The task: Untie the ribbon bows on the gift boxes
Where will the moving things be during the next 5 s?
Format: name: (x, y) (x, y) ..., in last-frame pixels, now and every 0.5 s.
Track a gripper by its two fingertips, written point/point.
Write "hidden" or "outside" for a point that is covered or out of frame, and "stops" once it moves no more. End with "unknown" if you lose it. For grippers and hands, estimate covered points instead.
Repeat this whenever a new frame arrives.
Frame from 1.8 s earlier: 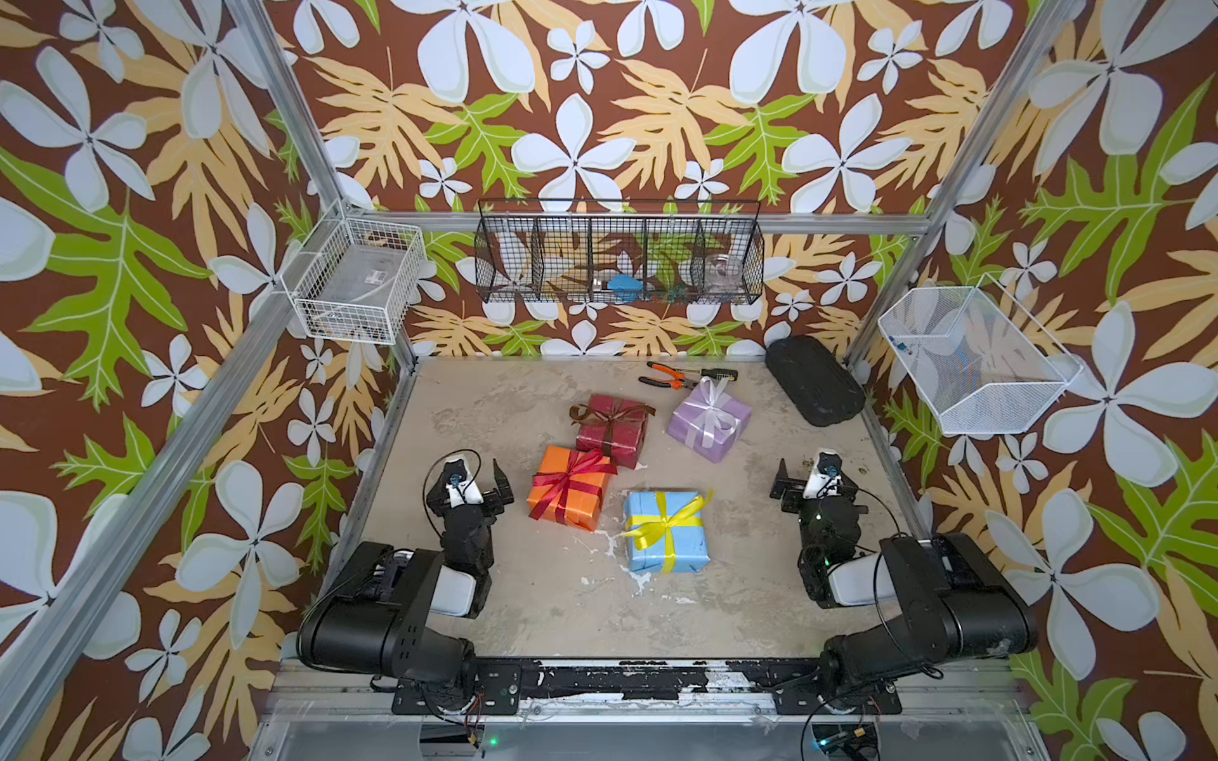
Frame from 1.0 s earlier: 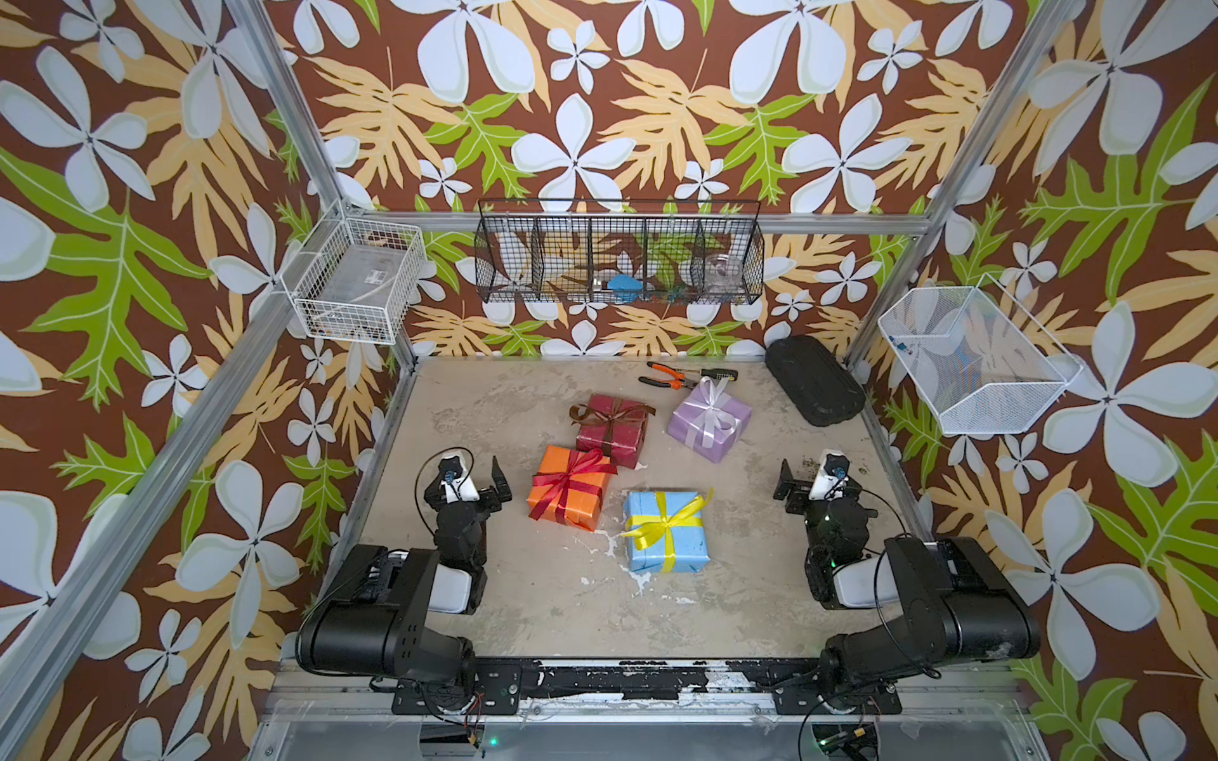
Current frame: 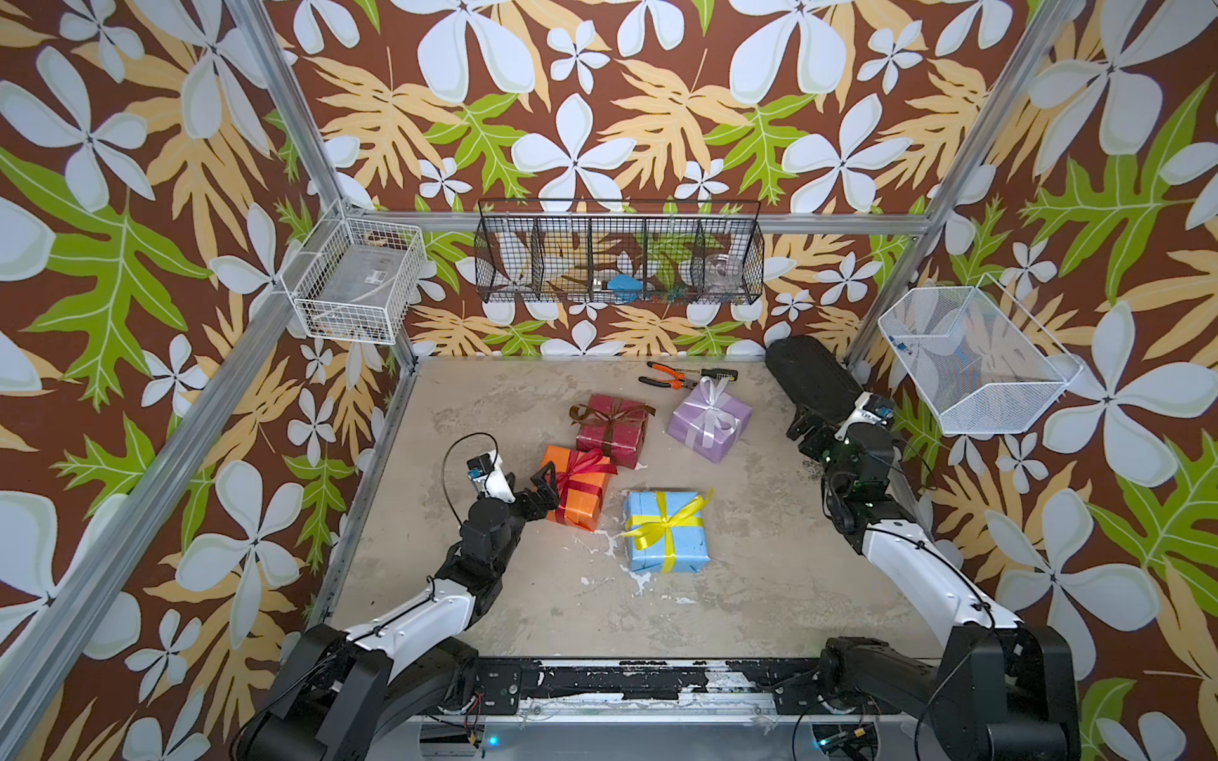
robot's left gripper: (512, 474)/(550, 464) (576, 515)/(599, 508) (614, 528)/(633, 519) (613, 526)/(632, 516) (612, 526)/(631, 517) (612, 527)/(631, 518) (620, 528)/(635, 520) (629, 521)/(632, 519) (630, 525)/(637, 522) (634, 524)/(635, 524) (620, 510)/(620, 510)
robot's right gripper: (800, 408)/(840, 430) (717, 471)/(743, 479) (703, 496)/(723, 501) (693, 491)/(705, 495) (695, 493)/(703, 496) (707, 500)/(708, 500) (707, 499)/(707, 499) (707, 499)/(707, 499) (707, 500)/(708, 500) (708, 499)/(709, 500) (724, 498)/(725, 498)

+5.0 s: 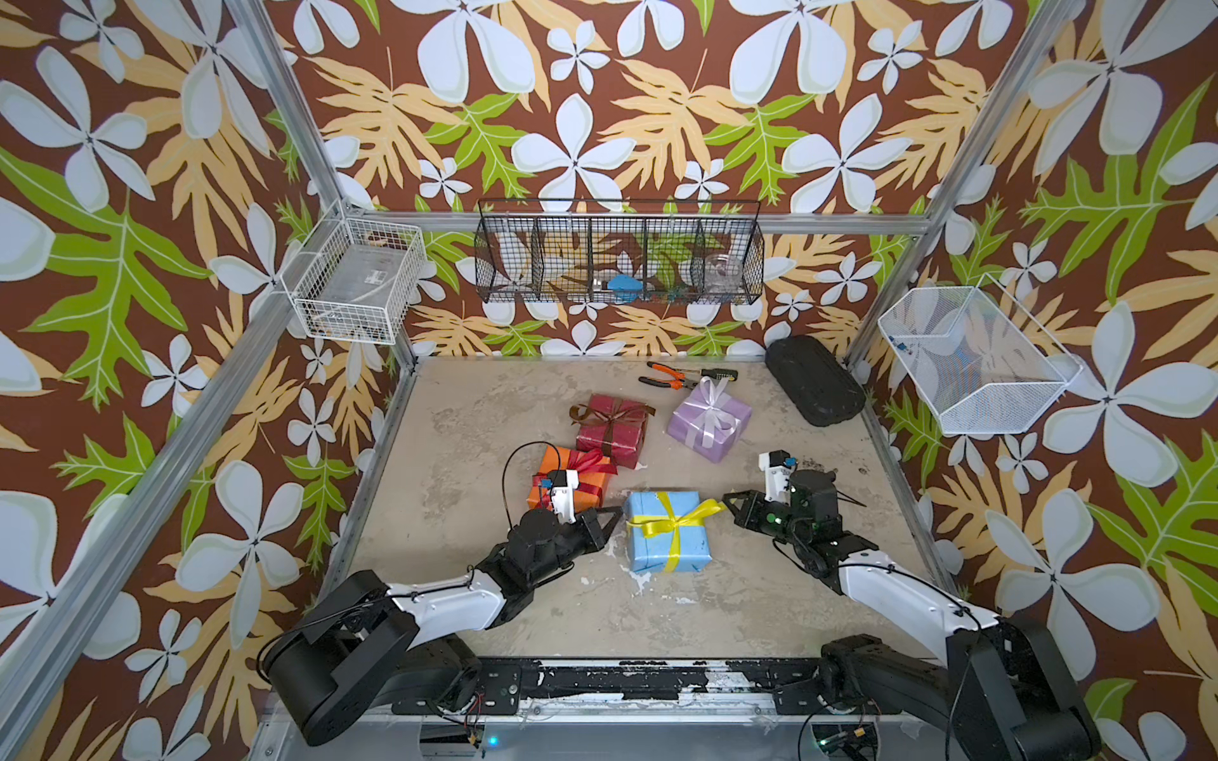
yellow ribbon: (674, 523) (683, 521) (683, 521) (683, 521) (681, 521) (676, 519) (669, 515) (663, 512) (655, 514) (650, 514) (644, 515)
robot's left gripper: (620, 510)/(620, 510) (614, 509)/(615, 509) (632, 520)/(645, 515) (641, 516)/(648, 513) (637, 511)/(637, 511) (608, 503)/(609, 502) (574, 497)/(575, 496) (555, 493)/(556, 493) (546, 502)/(573, 488) (545, 514)/(573, 499) (584, 518)/(608, 511)
robot's right gripper: (724, 498)/(725, 498) (730, 496)/(730, 497) (723, 496)/(724, 497) (723, 498)/(724, 498) (726, 499)/(727, 499) (747, 495)/(748, 496) (775, 480)/(777, 480) (798, 480)/(799, 481) (748, 479)/(776, 488) (681, 492)/(718, 485) (651, 516)/(667, 513)

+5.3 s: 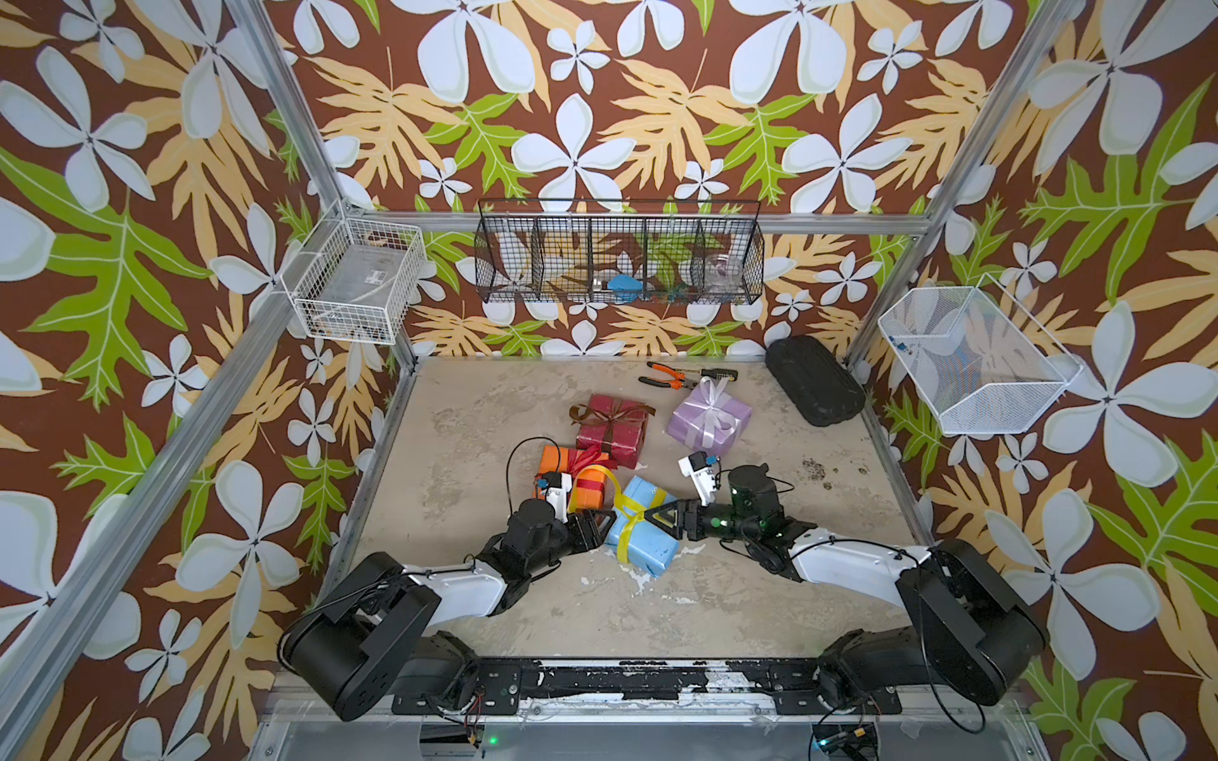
yellow ribbon: (641, 516) (641, 517) (644, 519) (655, 509) (667, 494) (666, 503) (662, 507) (659, 510) (655, 510) (648, 522) (639, 537)
robot's left gripper: (596, 521)/(615, 516) (612, 531)/(630, 528) (615, 533)/(632, 529) (614, 533)/(632, 530) (614, 535)/(631, 531) (615, 535)/(632, 531) (620, 532)/(638, 528) (617, 536)/(636, 532) (607, 534)/(626, 527) (568, 499)/(588, 488) (562, 500)/(583, 491)
robot's right gripper: (646, 515)/(659, 513) (636, 504)/(649, 503) (628, 493)/(635, 494) (632, 468)/(635, 465) (672, 414)/(677, 411) (708, 408)/(734, 416) (678, 505)/(698, 505) (660, 501)/(672, 504) (657, 496)/(657, 496) (603, 547)/(603, 546) (595, 586)/(612, 559)

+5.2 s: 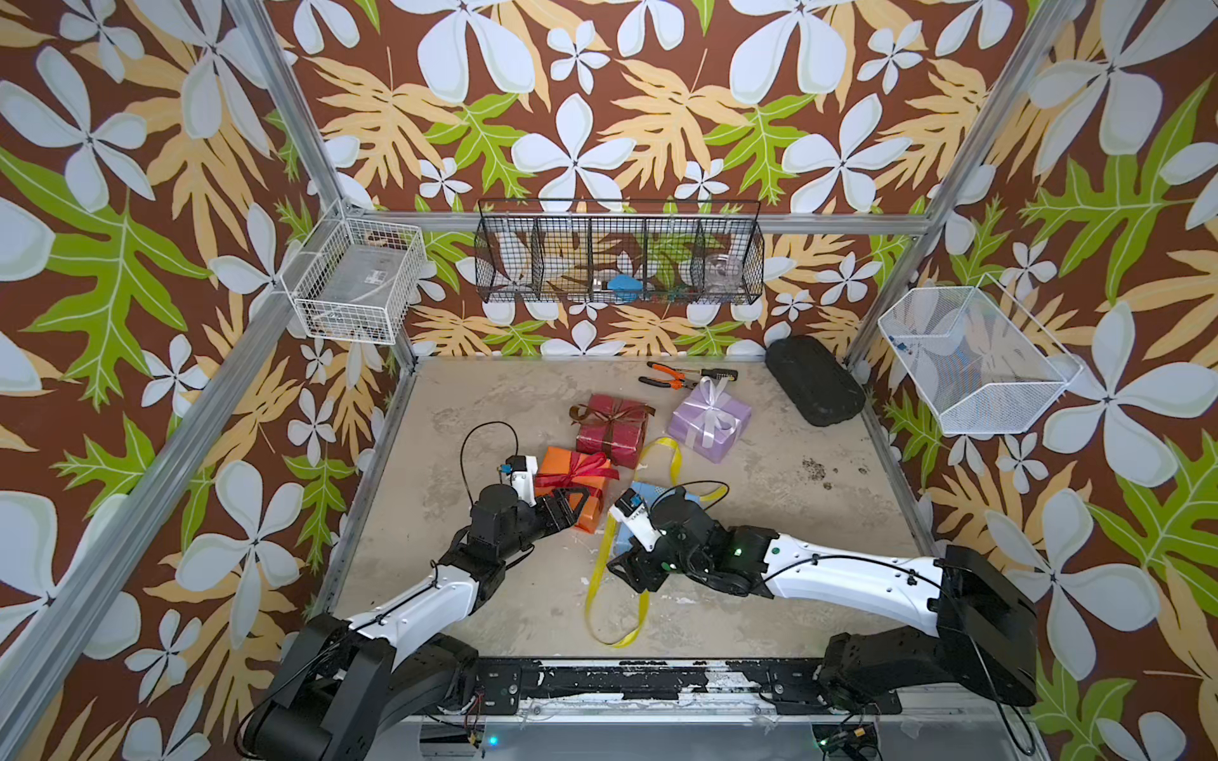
light blue gift box: (655, 523) (659, 517) (657, 508) (651, 500) (650, 500) (654, 504) (672, 520) (687, 527) stops
yellow ribbon: (636, 542) (640, 540) (643, 536) (643, 532) (643, 531) (645, 533) (654, 549) (661, 551) stops
robot's left gripper: (567, 500)/(588, 491) (604, 451)/(624, 446) (645, 461)/(665, 457) (635, 480)/(655, 476) (628, 454)/(654, 451) (632, 466)/(659, 465) (638, 508)/(663, 505) (654, 528)/(676, 525) stops
robot's right gripper: (608, 569)/(629, 545) (629, 587)/(651, 570) (662, 536)/(690, 533) (667, 499)/(693, 501) (680, 485)/(708, 489) (682, 498)/(710, 501) (684, 481)/(723, 482) (682, 506)/(705, 504) (683, 519)/(700, 515) (679, 517)/(688, 514) (680, 514)/(681, 514)

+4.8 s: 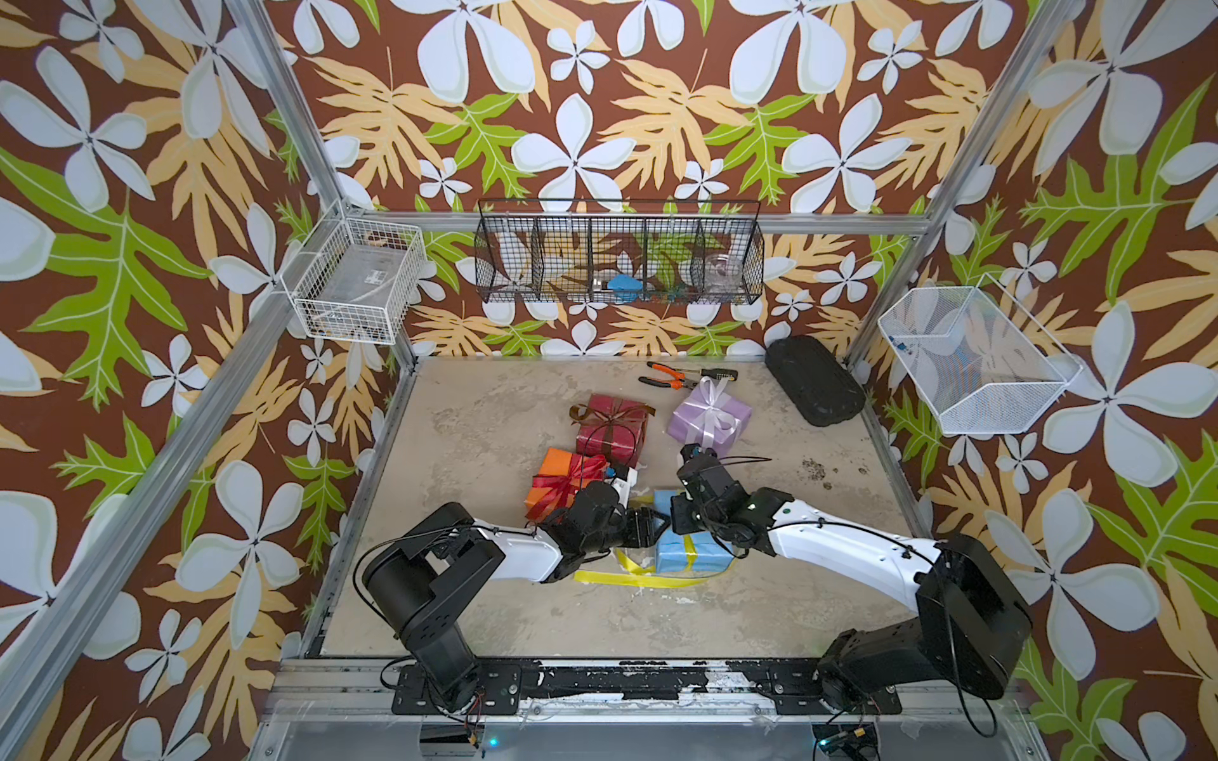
yellow ribbon: (664, 552) (666, 556) (670, 558) (674, 555) (679, 549) (683, 535) (688, 521) (691, 505) (695, 481) (707, 445) (727, 413)
robot's right gripper: (680, 511)/(681, 511) (679, 524)/(680, 525) (677, 521)/(677, 521) (675, 512)/(675, 513) (683, 484)/(683, 484) (686, 457)/(687, 457) (694, 428)/(694, 428) (701, 400)/(701, 400) (709, 366)/(709, 366) (732, 315)/(732, 315) (760, 269)/(760, 269)

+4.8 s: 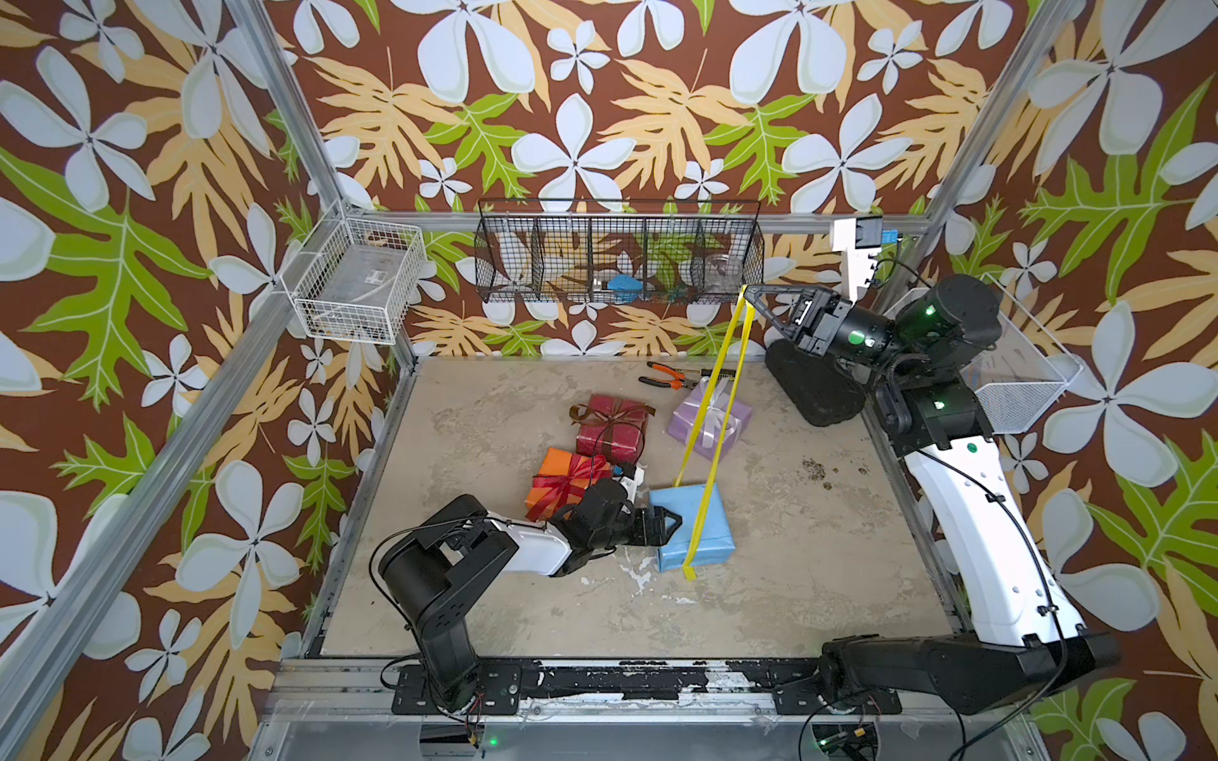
light blue gift box: (691, 527) (691, 527) (691, 527) (691, 527) (691, 527) (691, 527) (691, 527) (690, 527) (676, 524) (659, 520) (647, 517)
yellow ribbon: (716, 426) (745, 392) (769, 375) (778, 402) (782, 447) (774, 483) (769, 504) stops
robot's left gripper: (645, 523)/(679, 524) (644, 523)/(678, 524) (644, 522)/(678, 524) (644, 522)/(678, 524) (642, 520)/(678, 523) (645, 520)/(680, 523) (644, 520)/(680, 523) (641, 530)/(677, 532) (635, 521)/(670, 520) (613, 511)/(653, 512) (609, 501)/(650, 503)
robot's right gripper: (747, 289)/(747, 289) (786, 249)/(785, 249) (845, 200)/(845, 200) (896, 186)/(896, 185) (878, 310)/(879, 310) (826, 445)/(826, 446) (788, 454)/(826, 478) (716, 528)/(744, 534) (691, 530)/(705, 531) (669, 530)/(682, 531) (696, 544)/(717, 541)

